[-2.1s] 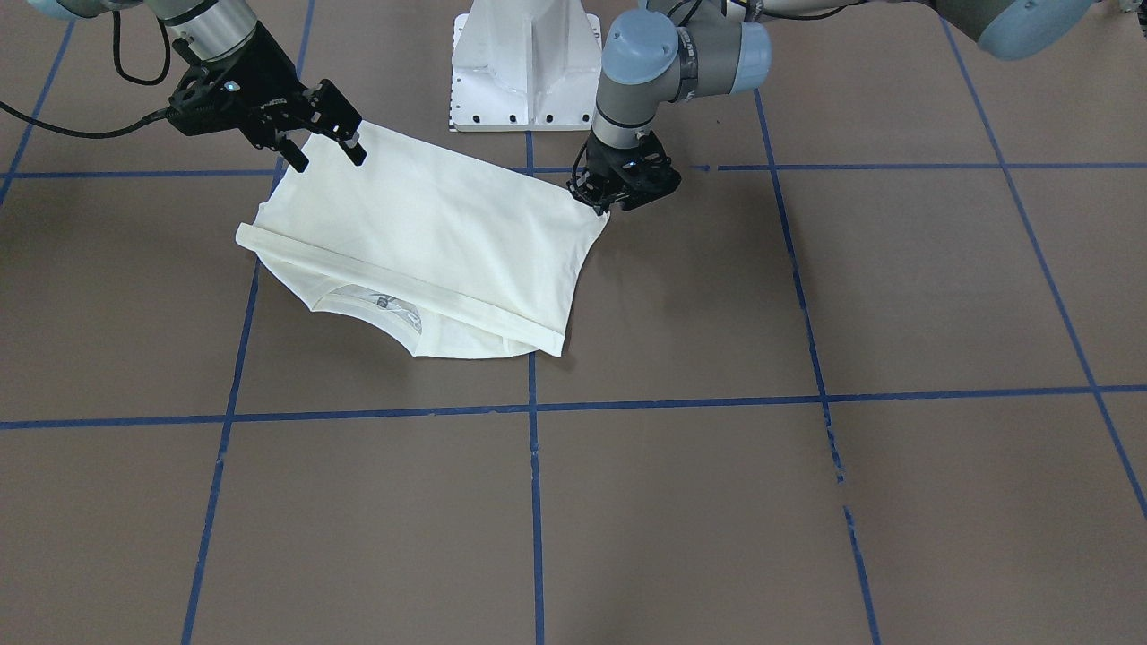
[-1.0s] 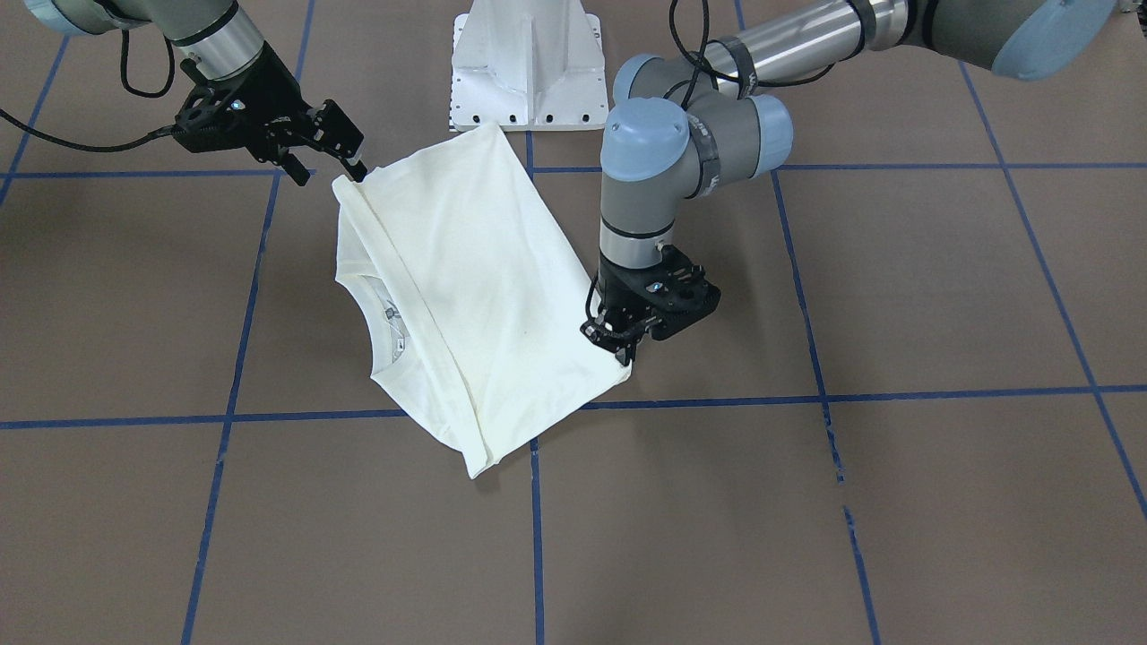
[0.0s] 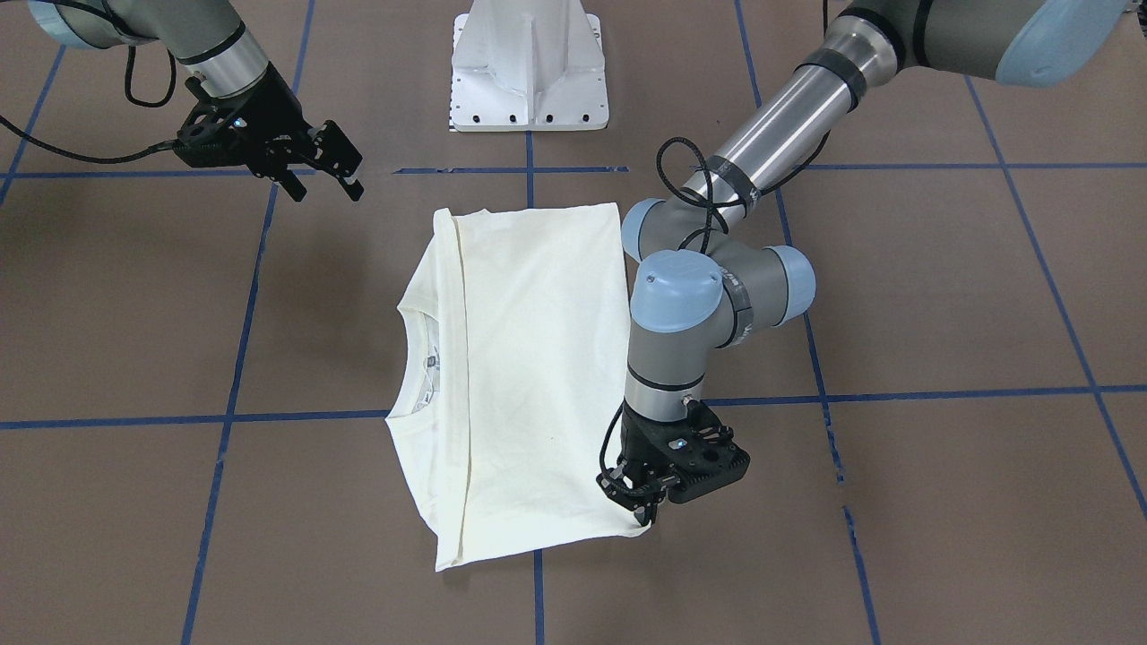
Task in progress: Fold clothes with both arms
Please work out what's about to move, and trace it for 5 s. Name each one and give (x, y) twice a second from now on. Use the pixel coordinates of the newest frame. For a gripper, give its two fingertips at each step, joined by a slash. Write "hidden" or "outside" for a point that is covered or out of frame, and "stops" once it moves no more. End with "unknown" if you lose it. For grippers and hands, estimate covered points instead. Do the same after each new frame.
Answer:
robot's left gripper: (645, 525)/(644, 526) (682, 540)/(654, 549) (729, 512)/(662, 527) (743, 402)/(674, 411) (750, 301)/(682, 300) (748, 276)/(681, 273) (750, 274)/(684, 272) (740, 270)/(676, 268) (720, 261)/(656, 259) stops
robot's right gripper: (359, 199)/(306, 200) (371, 204)/(318, 206) (382, 223)/(327, 224) (414, 239)/(355, 240) (471, 246)/(412, 247) (476, 248)/(418, 249) (466, 247)/(408, 248) (451, 250)/(393, 250) (419, 261)/(358, 261) (410, 274)/(345, 276) (436, 267)/(368, 277)

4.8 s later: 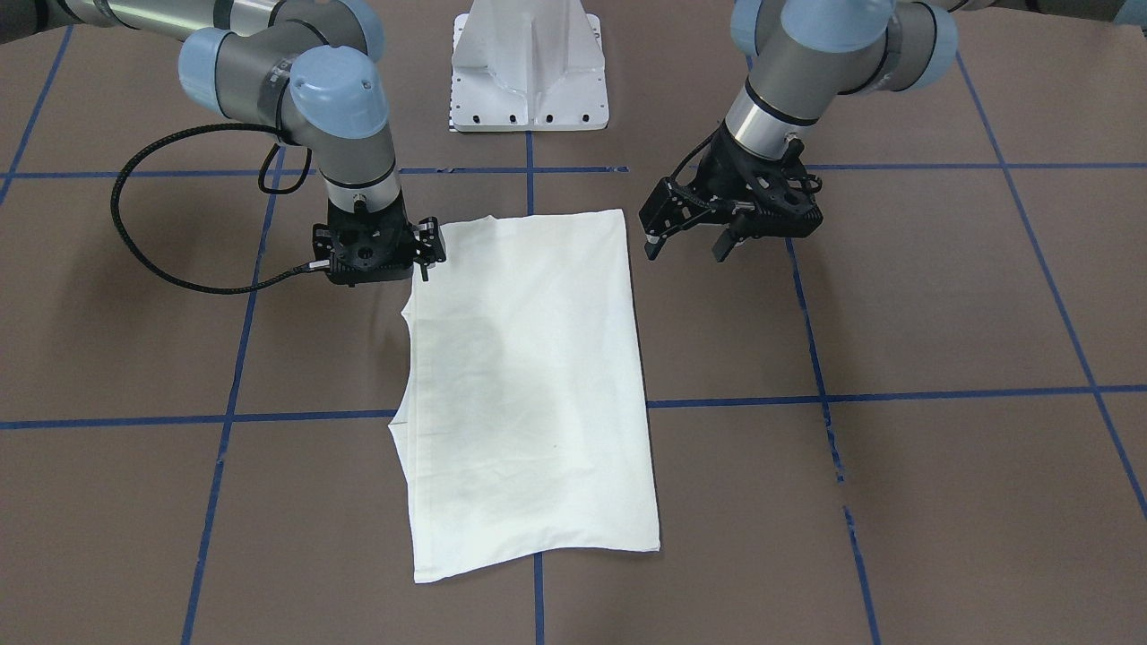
robot's left gripper: (714, 258)/(652, 255) (708, 245)/(654, 247) (665, 211)/(618, 226) (640, 198)/(597, 217) (643, 207)/(601, 227) (639, 208)/(599, 230) (636, 209)/(596, 232) (636, 207)/(597, 231) (633, 208)/(599, 229) (614, 219)/(612, 221) (608, 210)/(607, 211)
robot's right gripper: (429, 274)/(362, 281) (440, 247)/(371, 260) (443, 225)/(374, 241) (443, 224)/(374, 240) (443, 223)/(374, 239) (444, 222)/(375, 238) (444, 222)/(374, 239) (444, 222)/(374, 238) (444, 221)/(374, 238) (443, 222)/(373, 238) (443, 220)/(375, 229)

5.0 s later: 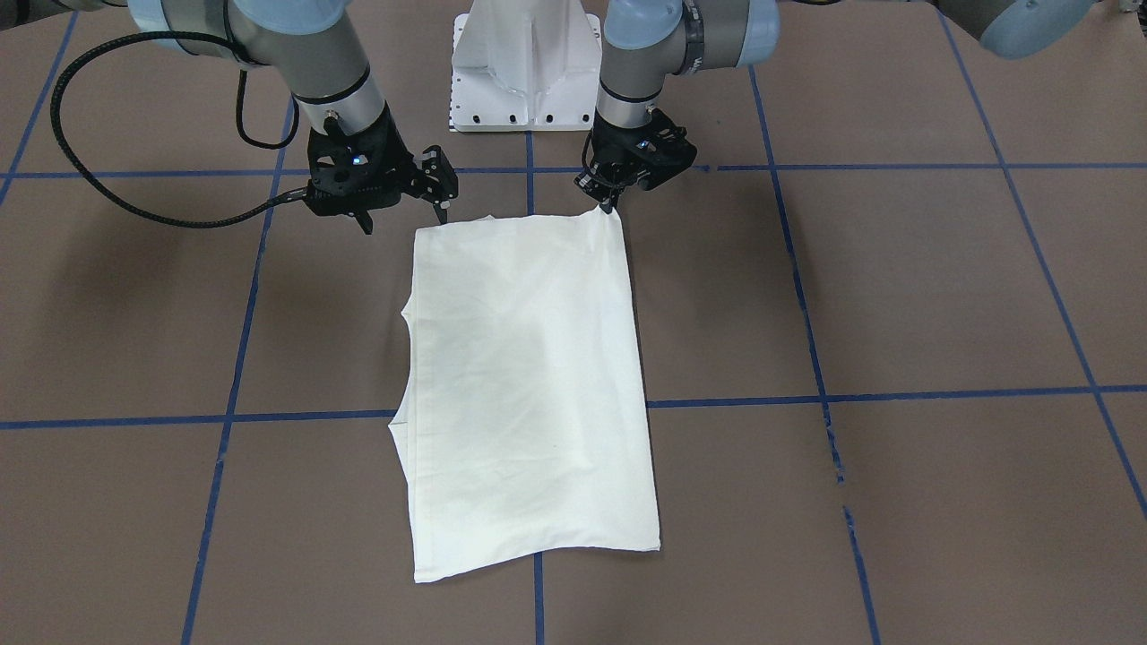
white T-shirt: (527, 391) (527, 391) (527, 391) (527, 391) (527, 391) (527, 391) (527, 390) (525, 387) (527, 346) (529, 327) (531, 342)
robot's left gripper: (608, 210)/(607, 211) (608, 209)/(607, 210) (608, 210)/(607, 210) (608, 210)/(607, 210) (610, 211)/(609, 212) (610, 211)/(609, 212) (610, 211)/(609, 212) (610, 211)/(609, 212) (620, 189)/(619, 189) (615, 136)/(614, 136) (619, 150)/(618, 150)
robot's right gripper: (442, 220)/(374, 230) (472, 205)/(414, 192) (463, 220)/(412, 199) (467, 228)/(417, 207) (472, 239)/(423, 218) (471, 241)/(427, 222) (462, 242)/(443, 233) (462, 238)/(460, 238) (459, 210)/(457, 210) (463, 156)/(462, 156) (458, 193)/(457, 193)

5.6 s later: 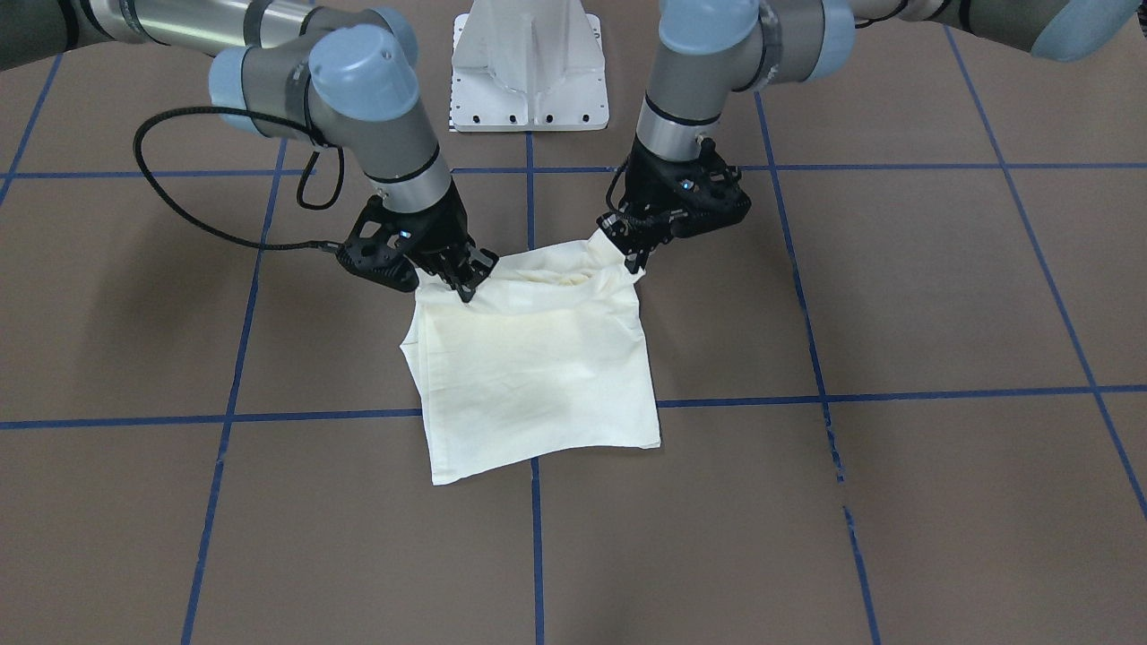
white T-shirt: (532, 358) (535, 375) (533, 382) stops
robot's left gripper: (634, 271)/(633, 272) (641, 392)/(639, 392) (660, 440)/(654, 443) (724, 464)/(668, 479) (691, 430)/(636, 432) (622, 375)/(576, 378) (611, 361)/(565, 363) (606, 326)/(559, 322) (629, 285)/(584, 274) (644, 252)/(601, 235) (807, 311)/(760, 289)
robot's right gripper: (468, 300)/(467, 300) (473, 407)/(472, 406) (464, 432)/(451, 426) (432, 469)/(376, 442) (363, 502)/(294, 479) (336, 511)/(265, 490) (333, 513)/(261, 491) (329, 515)/(256, 493) (324, 519)/(251, 496) (315, 508)/(242, 489) (168, 476)/(91, 470)

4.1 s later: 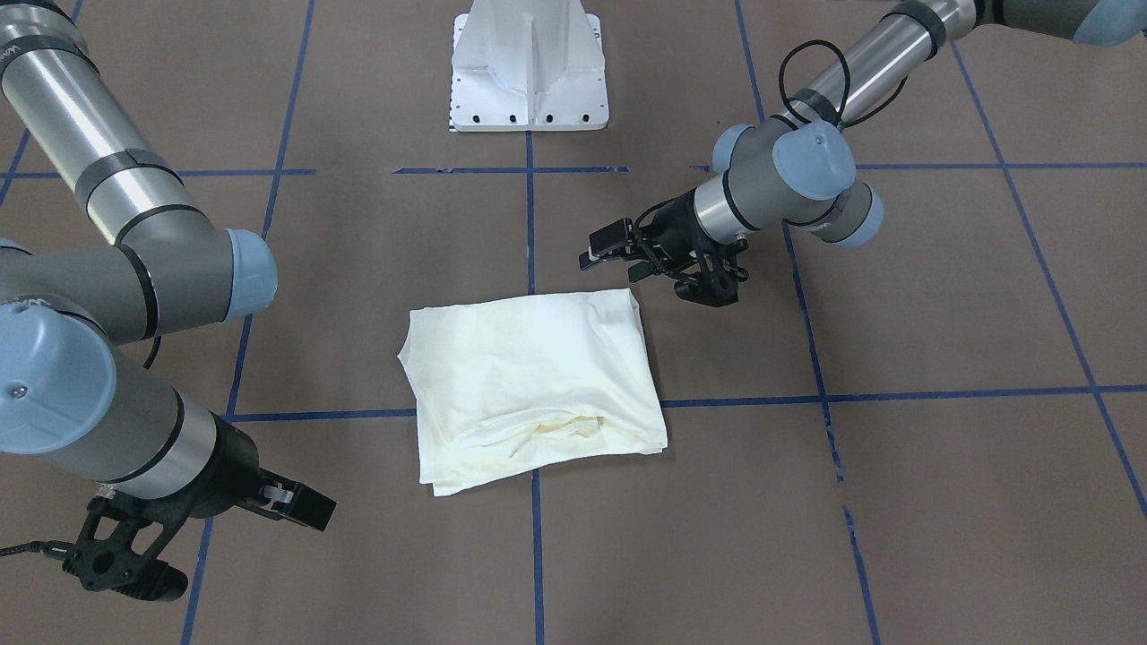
robot's left gripper: (627, 277)/(582, 265) (668, 257)/(625, 239) (878, 335)/(827, 313) outside/(1077, 366) outside outside outside outside outside outside outside
robot's right gripper: (324, 519)/(251, 496) (293, 497)/(219, 481) (118, 472)/(38, 469) outside outside outside outside outside outside stops

